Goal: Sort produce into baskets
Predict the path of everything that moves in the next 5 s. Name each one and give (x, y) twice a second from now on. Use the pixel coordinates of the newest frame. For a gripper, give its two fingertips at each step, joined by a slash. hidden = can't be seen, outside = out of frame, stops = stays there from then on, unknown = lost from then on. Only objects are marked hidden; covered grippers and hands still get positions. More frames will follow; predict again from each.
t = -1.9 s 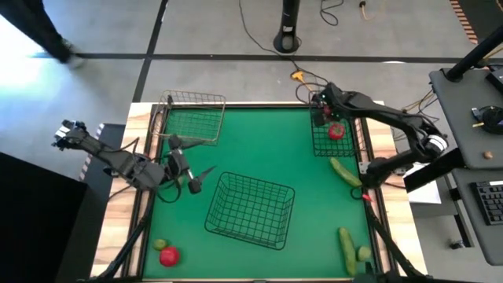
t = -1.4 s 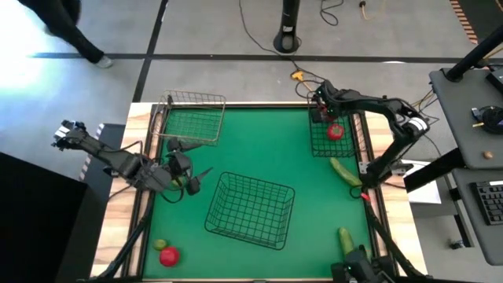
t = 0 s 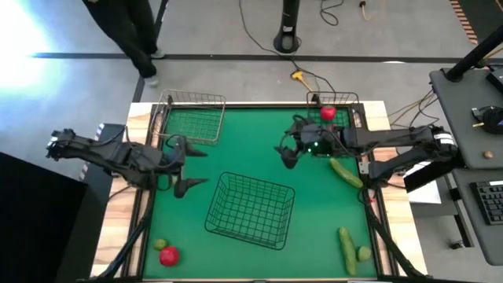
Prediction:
red apple: (169, 256) (169, 256) (169, 256) (169, 256) (169, 256) hidden hidden hidden (193, 232) (214, 205) (237, 172)
robot's left gripper: (208, 157)/(209, 180) (190, 161)/(194, 181) (176, 182)/(187, 198) (161, 216)/(176, 231) (166, 238)/(178, 255) (162, 248)/(172, 267) (169, 253)/(176, 275) (168, 252)/(173, 268) (200, 228)/(205, 245) (217, 207)/(225, 223) (224, 154)/(235, 167)
robot's right gripper: (275, 146)/(285, 132) (273, 140)/(283, 125) (271, 139)/(279, 120) (266, 152)/(271, 132) (270, 185)/(273, 163) (280, 210)/(283, 187) (282, 210)/(286, 188) (282, 210)/(286, 188) (278, 212)/(283, 188) (254, 235)/(255, 211) (250, 212)/(253, 193)

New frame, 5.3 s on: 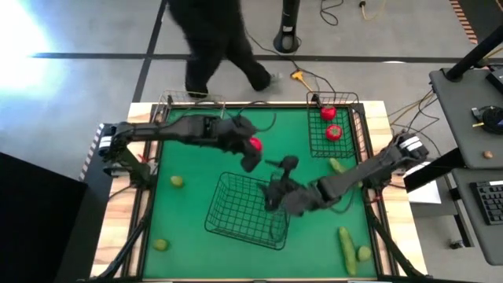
red apple: (254, 145) (266, 130) (266, 130) (264, 136) (258, 145) (251, 152) (249, 155) (246, 141) (246, 138) (246, 140) (245, 142)
robot's left gripper: (253, 143)/(261, 155) (269, 130)/(271, 137) (271, 133)/(274, 138) (262, 140)/(268, 148) (260, 142)/(266, 152) (258, 143)/(267, 155) (262, 136)/(270, 150) (245, 117)/(254, 135) (222, 130)/(231, 147) (216, 137)/(224, 153) (217, 137)/(225, 153)
robot's right gripper: (257, 181)/(265, 161) (274, 152)/(284, 134) (277, 136)/(286, 118) (280, 130)/(290, 111) (282, 133)/(291, 114) (285, 136)/(294, 117) (284, 144)/(291, 126) (280, 151)/(287, 133) (256, 152)/(260, 134) (245, 138)/(254, 126) (238, 137)/(248, 127)

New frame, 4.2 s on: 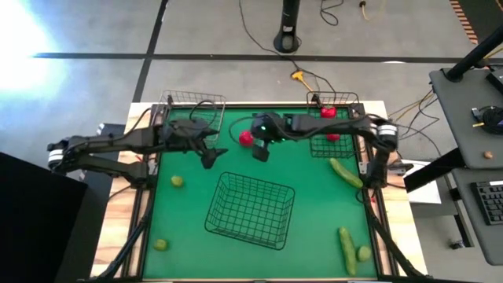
red apple: (247, 138) (246, 141) (245, 143) (244, 146) (244, 147) (245, 151) (245, 153) (244, 151) (246, 152) (250, 151) hidden
robot's left gripper: (219, 133)/(227, 150) (217, 137)/(224, 154) (217, 137)/(224, 154) (217, 137)/(224, 154) (217, 137)/(224, 154) (216, 138)/(224, 154) (216, 138)/(224, 154) (216, 138)/(224, 154) (216, 138)/(224, 154) (214, 135)/(222, 152) (214, 145)/(216, 165)
robot's right gripper: (251, 146)/(257, 129) (241, 138)/(251, 127) (239, 141)/(249, 130) (236, 152)/(244, 139) (235, 153)/(243, 140) (237, 158)/(245, 144) (239, 162)/(246, 147) (243, 161)/(248, 146) (244, 162)/(247, 147) (246, 160)/(249, 148) (290, 134)/(297, 122)

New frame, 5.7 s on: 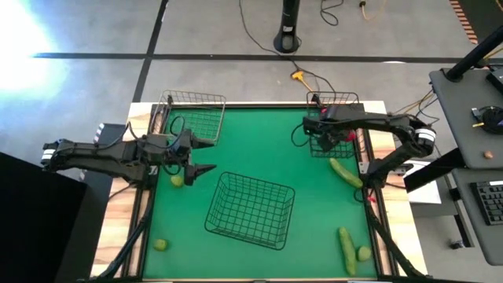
red apple: (347, 134) (345, 136) (344, 141) (343, 145) (344, 147) (343, 149) (340, 150) (328, 150) (317, 150) stops
red tomato: hidden hidden hidden hidden (331, 135) (331, 136) (329, 136) (321, 135) (314, 134) hidden (313, 135)
small black wire basket: (336, 125) (336, 125) (336, 125) (336, 125) (336, 127) (335, 129) (334, 130) (331, 130) (327, 131) stops
robot's left gripper: (214, 146)/(217, 166) (215, 147)/(217, 167) (215, 147)/(217, 167) (215, 147)/(217, 167) (215, 147)/(217, 167) (215, 147)/(217, 167) (215, 148)/(217, 167) (215, 147)/(217, 167) (215, 148)/(217, 167) (214, 148)/(217, 167) (187, 158)/(196, 172)
robot's right gripper: (340, 135)/(351, 127) (338, 135)/(350, 129) (337, 142)/(349, 133) (336, 143)/(350, 132) (338, 141)/(351, 130) (343, 143)/(345, 142) (349, 147)/(349, 147) (337, 143)/(337, 143) (321, 142)/(321, 142) (302, 145)/(302, 145) (288, 180)/(288, 180)

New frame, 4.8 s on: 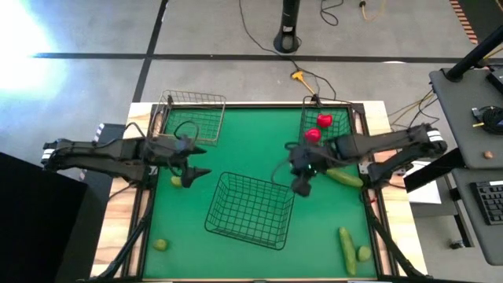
green lime: (178, 182) hidden (178, 182) (180, 183) (188, 183) (204, 180) hidden hidden hidden hidden hidden
robot's left gripper: (207, 153)/(211, 171) (175, 174)/(187, 184) (174, 175)/(188, 186) (171, 178)/(184, 190) (175, 181)/(181, 187) (204, 177)/(209, 185) (235, 194)/(238, 202) (245, 206)/(248, 214) (246, 204)/(251, 212) (248, 201)/(257, 212) (258, 203)/(267, 219)
robot's right gripper: (291, 172)/(291, 172) (285, 175)/(285, 175) (282, 177)/(282, 177) (280, 177)/(280, 177) (280, 177)/(280, 177) (279, 178)/(279, 178) (295, 178)/(295, 178) (310, 192)/(310, 192) (335, 237)/(335, 237) (361, 256)/(361, 256) (370, 262)/(370, 262)

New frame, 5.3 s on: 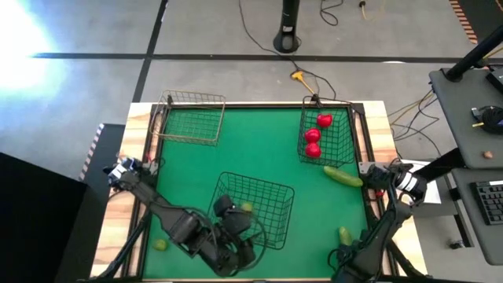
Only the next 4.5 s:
robot's left gripper: (252, 213)/(261, 231) (252, 215)/(260, 233) (255, 221)/(263, 239) (255, 222)/(263, 240) (255, 223)/(262, 241) (240, 221)/(247, 241) (239, 222)/(243, 244) (224, 195)/(232, 215) (206, 182)/(213, 202) (198, 179)/(206, 195)
robot's right gripper: (375, 264)/(375, 264) (375, 265)/(375, 265) (381, 265)/(381, 261) (369, 266)/(370, 252) (368, 259)/(370, 246) (367, 269)/(368, 256) (319, 254)/(319, 239) (261, 218)/(263, 204) (258, 211)/(260, 199) (262, 212)/(265, 199)

